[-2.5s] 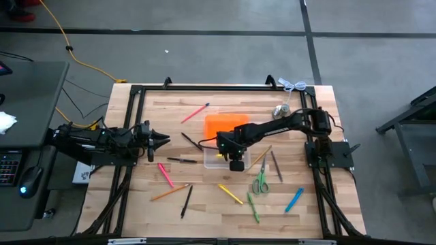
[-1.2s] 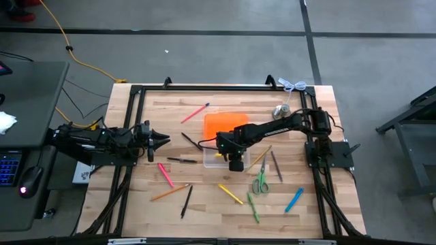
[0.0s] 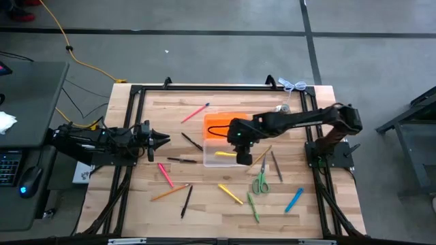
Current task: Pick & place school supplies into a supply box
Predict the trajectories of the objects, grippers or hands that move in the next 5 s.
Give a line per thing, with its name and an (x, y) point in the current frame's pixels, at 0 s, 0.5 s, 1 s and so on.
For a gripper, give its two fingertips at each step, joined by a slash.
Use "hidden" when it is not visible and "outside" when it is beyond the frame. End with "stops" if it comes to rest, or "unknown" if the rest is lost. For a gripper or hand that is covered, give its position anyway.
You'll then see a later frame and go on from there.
robot's right gripper: (234, 150)/(234, 146) (247, 161)/(248, 157) (252, 174)/(252, 170) (258, 181)/(259, 177) (259, 179)/(262, 177) (261, 179)/(265, 178) (263, 179)/(267, 178) (261, 182)/(265, 181) stops

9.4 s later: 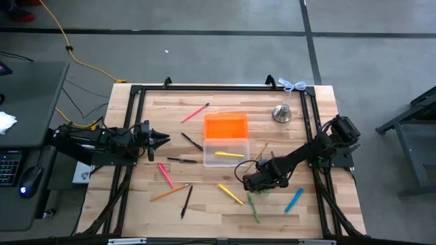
green-handled scissors: (261, 176) (261, 176) (262, 176) (262, 176) (262, 175) (266, 171) (264, 163) (245, 152) (235, 146) (233, 144) (230, 143)
robot's right gripper: (259, 186)/(262, 186) (258, 187)/(261, 187) (260, 185)/(262, 185) (259, 186)/(261, 186) (260, 186)/(262, 186) (264, 183)/(266, 183) (262, 174)/(264, 174) (244, 165)/(245, 165) (234, 158)/(235, 158) (232, 154)/(233, 153) (227, 156)/(228, 155)

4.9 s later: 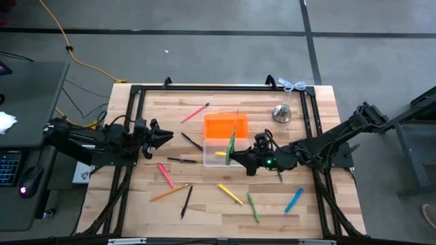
green-handled scissors: (231, 142) (227, 145) (223, 148) (219, 151) (219, 149) (220, 146) (221, 145) (222, 144) (222, 144) (223, 140) (223, 136)
robot's left gripper: (174, 133)/(173, 137) (184, 137)/(183, 141) (202, 143)/(201, 147) (213, 141)/(213, 145) (216, 136)/(216, 139) (218, 132)/(219, 135) (221, 129)/(222, 132) (221, 129)/(222, 132) (220, 128)/(221, 130) (219, 123)/(221, 125) (219, 121)/(221, 124)
robot's right gripper: (230, 154)/(230, 154) (218, 163)/(218, 162) (218, 164)/(218, 163) (219, 163)/(220, 162) (220, 162)/(221, 161) (220, 157)/(221, 156) (221, 157)/(222, 156) (222, 157)/(223, 156) (222, 157)/(223, 155) (222, 153)/(223, 152) (223, 147)/(224, 146)

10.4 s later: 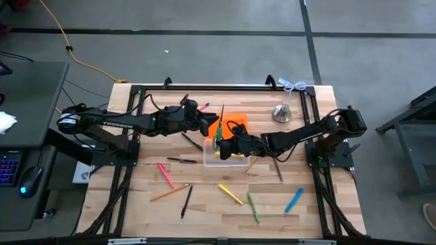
green-handled scissors: (218, 131) (216, 132) (216, 131) (216, 132) (214, 134) (214, 135) (213, 136) (213, 137) (211, 148) (210, 157) (214, 157)
robot's left gripper: (216, 114)/(219, 116) (217, 115)/(222, 119) (223, 115)/(229, 121) (225, 117)/(228, 120) (226, 123)/(226, 123) (224, 124)/(224, 124) (222, 123)/(222, 123) (225, 127)/(225, 127) (227, 142)/(227, 142) (224, 154)/(224, 154) (231, 154)/(231, 154)
robot's right gripper: (217, 142)/(218, 141) (214, 143)/(215, 143) (214, 144)/(215, 143) (214, 144)/(215, 143) (214, 144)/(215, 143) (213, 149)/(213, 148) (223, 150)/(223, 150) (241, 144)/(241, 144) (252, 141)/(252, 140) stops

